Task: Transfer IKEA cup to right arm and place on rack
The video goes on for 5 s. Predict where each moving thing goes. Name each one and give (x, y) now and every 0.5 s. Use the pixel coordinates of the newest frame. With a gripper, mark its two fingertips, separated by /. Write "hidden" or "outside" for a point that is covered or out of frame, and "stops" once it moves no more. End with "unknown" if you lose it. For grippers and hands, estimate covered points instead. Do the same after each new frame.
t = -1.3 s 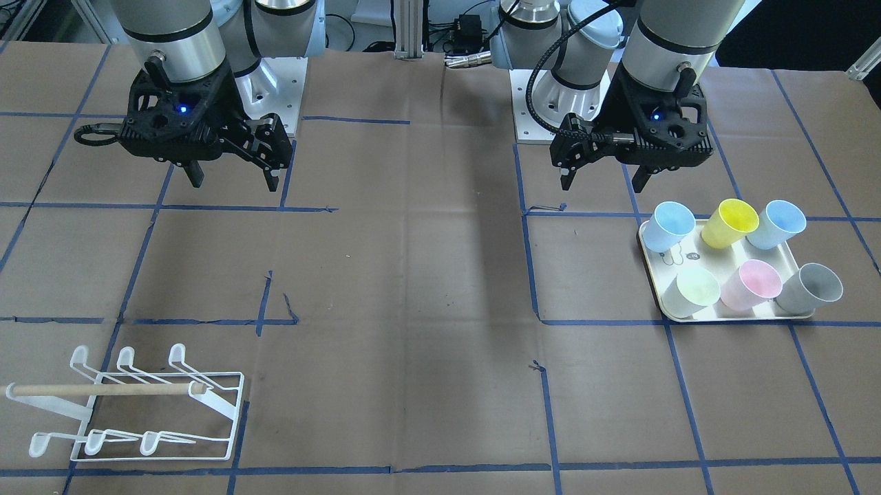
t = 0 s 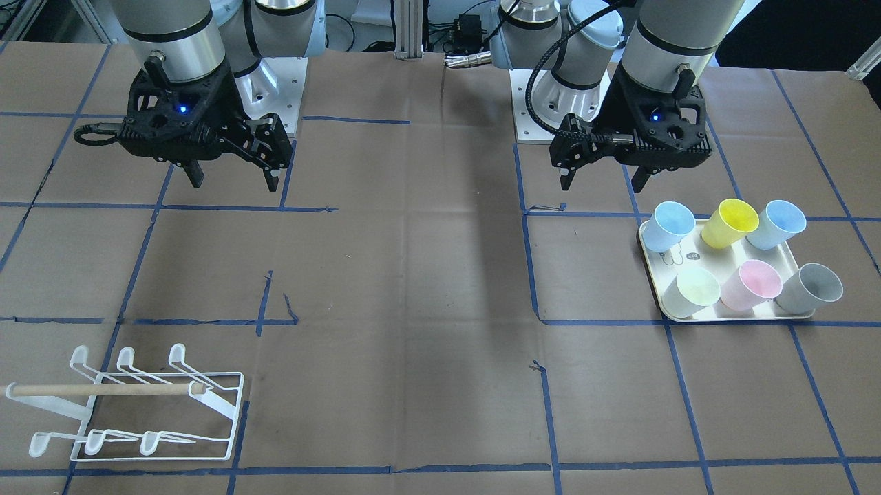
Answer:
white cup: (691, 292) (691, 292) (691, 292) (691, 292) (691, 292) (691, 292) (691, 292) (692, 293) (693, 294) (700, 297) (710, 302)
robot's left gripper: (631, 189)/(566, 187) (635, 188)/(572, 187) (702, 198)/(640, 197) (751, 213)/(692, 209) (734, 257)/(679, 253) (715, 282)/(664, 278) (700, 287)/(652, 284) (695, 287)/(651, 284) (694, 287)/(671, 287) (694, 288)/(691, 288) (726, 270)/(725, 270)
robot's right gripper: (272, 185)/(204, 182) (273, 186)/(205, 182) (273, 189)/(204, 186) (276, 207)/(206, 207) (301, 219)/(234, 228) (321, 219)/(254, 236) (341, 213)/(278, 237) (360, 189)/(311, 221) (359, 165)/(327, 201) (332, 134)/(325, 177) (315, 114)/(317, 165)

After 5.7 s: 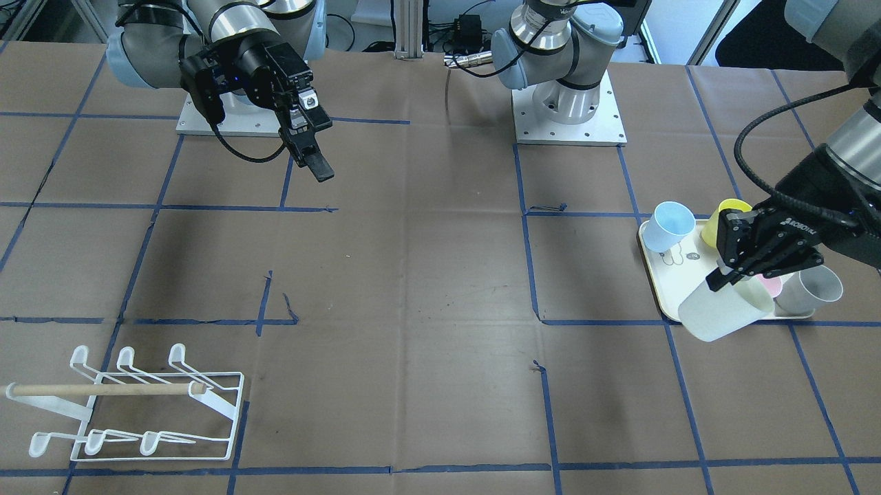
white cup: (724, 308) (643, 307) (563, 307) (496, 272) (431, 233) (418, 223) (417, 220) stops
robot's left gripper: (723, 282)/(721, 281) (662, 292)/(660, 291) (576, 280)/(575, 278) (486, 247)/(484, 245) (424, 203)/(423, 201) (418, 193)/(417, 192) stops
robot's right gripper: (323, 129)/(327, 175) (325, 148)/(328, 188) (322, 156)/(326, 194) (312, 165)/(325, 197) (313, 189)/(328, 208) (310, 208)/(326, 218) (341, 199)/(354, 206) (376, 191)/(386, 194) (389, 200)/(397, 201) (406, 217)/(411, 216) (410, 221)/(414, 219)

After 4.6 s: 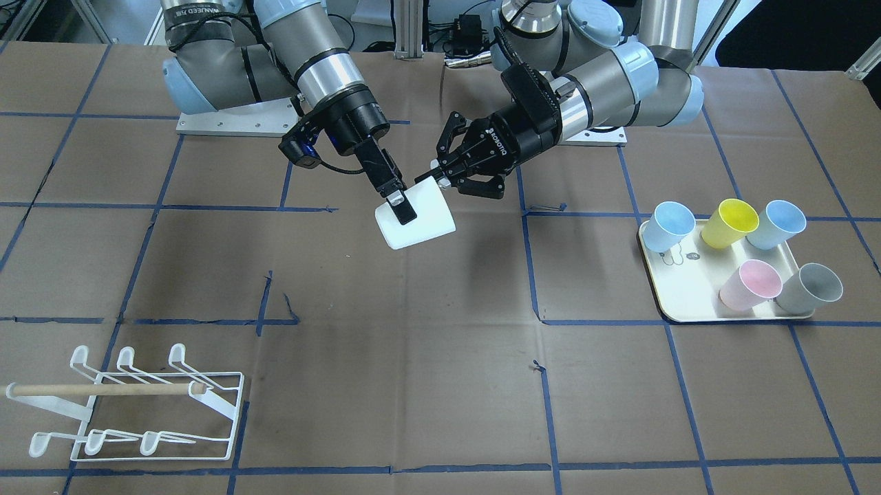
white cup: (416, 216) (416, 216) (416, 215) (415, 215) (415, 214) (390, 228) (343, 257) (287, 315) (208, 364) (149, 402) (142, 421)
robot's left gripper: (417, 188)/(416, 186) (417, 188)/(416, 186) (417, 188)/(416, 186) (417, 188)/(416, 187) (426, 200)/(414, 180) (468, 223)/(431, 170) (534, 251)/(486, 201) (619, 305)/(555, 273) (643, 288)/(575, 277) (634, 204)/(571, 205) (642, 174)/(582, 177)
robot's right gripper: (408, 220)/(413, 217) (411, 222)/(415, 220) (413, 225)/(417, 222) (415, 228)/(418, 226) (416, 228)/(418, 226) (412, 232)/(415, 230) (350, 266)/(350, 268) (304, 320)/(293, 325) (235, 365)/(205, 369) (165, 416)/(115, 419) (155, 453)/(99, 456)

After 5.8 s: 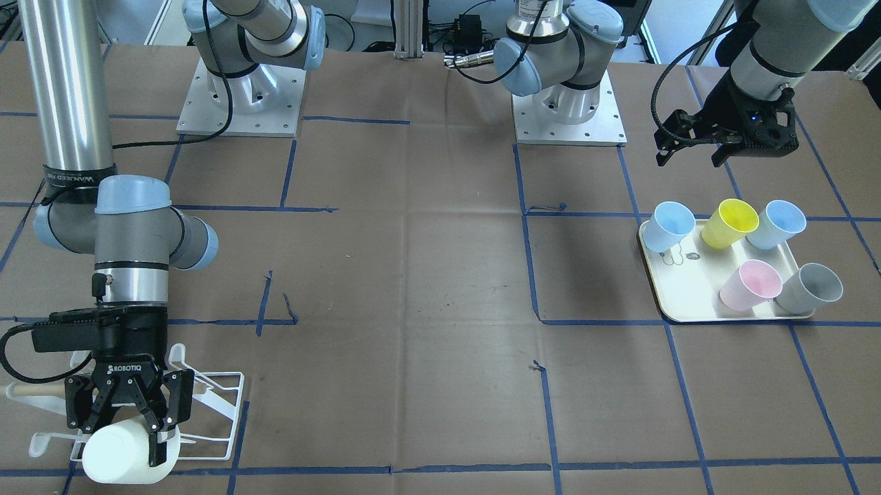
white cup: (131, 452) (150, 452) (159, 453) stops
light blue cup: (669, 227) (669, 227) (669, 227) (669, 227) (671, 227) (674, 227) (695, 240) (726, 262) (757, 284) (664, 277) (561, 267)
robot's left gripper: (708, 162)/(656, 161) (702, 184)/(654, 184) (683, 208)/(639, 209) (678, 215)/(634, 216) (675, 214)/(641, 215) (660, 217)/(656, 217) (690, 215)/(689, 215) (751, 216)/(749, 216) (745, 256)/(744, 255) (673, 260)/(672, 259) (543, 243)/(542, 241)
robot's right gripper: (153, 464)/(100, 466) (167, 452)/(104, 454) (166, 449)/(97, 451) (149, 433)/(73, 437) (184, 372)/(110, 382) (256, 287)/(204, 308) (313, 229)/(285, 256) (316, 221)/(304, 243) (309, 216)/(305, 237) stops

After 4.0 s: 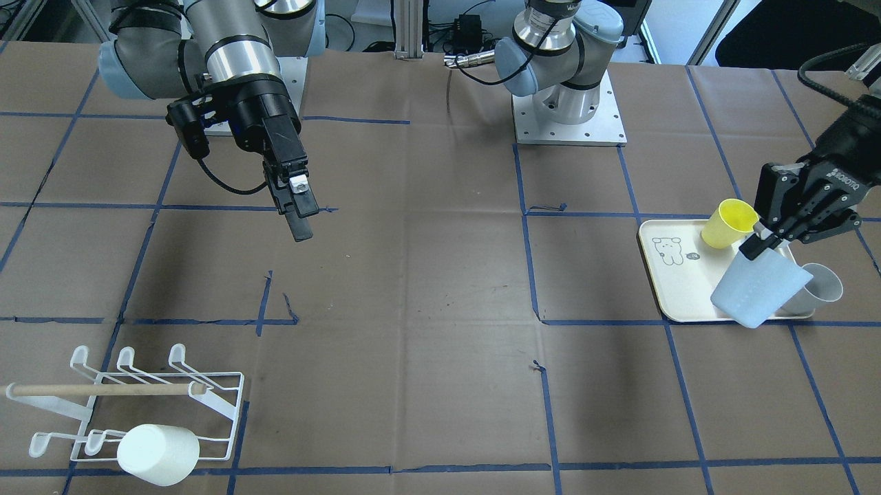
light blue cup: (760, 286) (656, 276) (553, 266) (492, 255) (467, 247) (454, 246) (445, 245) stops
robot's left gripper: (744, 258)/(743, 258) (662, 258)/(661, 257) (537, 242)/(536, 240) (489, 226)/(488, 225) (463, 223)/(462, 221) (446, 220)/(445, 219) stops
robot's right gripper: (309, 216)/(305, 238) (307, 216)/(303, 238) (306, 217)/(303, 238) (301, 220)/(309, 238) (319, 227)/(328, 236) (355, 220)/(358, 224) (370, 219)/(372, 218) (384, 217)/(385, 215) (402, 229)/(400, 223) (417, 235)/(413, 228) (427, 249)/(421, 239)

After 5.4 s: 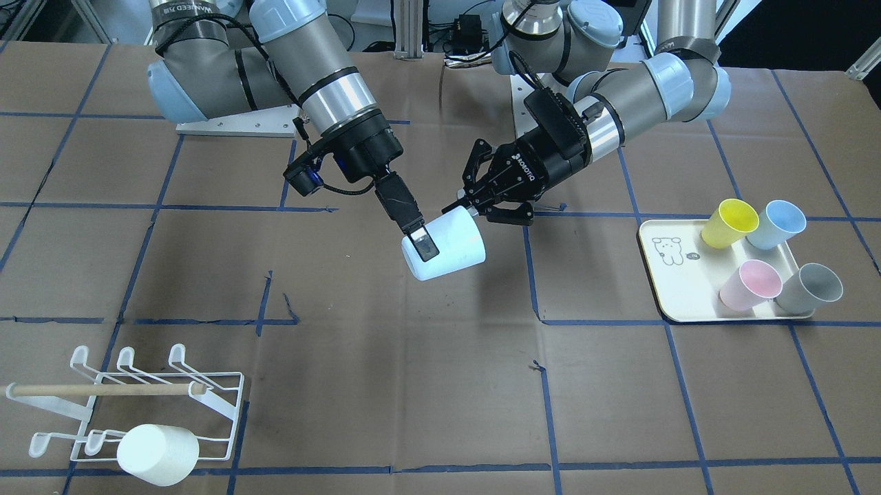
light blue cup: (445, 245) (445, 245) (446, 245) (445, 245) (443, 246) (417, 257) (301, 306) (185, 356) (84, 403) (32, 439) (3, 461)
robot's left gripper: (444, 219)/(443, 217) (444, 219)/(443, 217) (444, 218)/(443, 217) (448, 224)/(440, 212) (475, 239)/(441, 184) (546, 252)/(501, 199) (601, 259)/(545, 205) (661, 294)/(593, 258) (670, 256)/(600, 242) (664, 203)/(600, 204) (639, 195)/(576, 196)
robot's right gripper: (432, 257)/(425, 246) (434, 264)/(427, 252) (438, 265)/(432, 255) (440, 264)/(433, 255) (440, 264)/(433, 255) (418, 280)/(410, 273) (323, 323)/(315, 320) (202, 365)/(183, 368) (90, 416)/(47, 418) outside outside

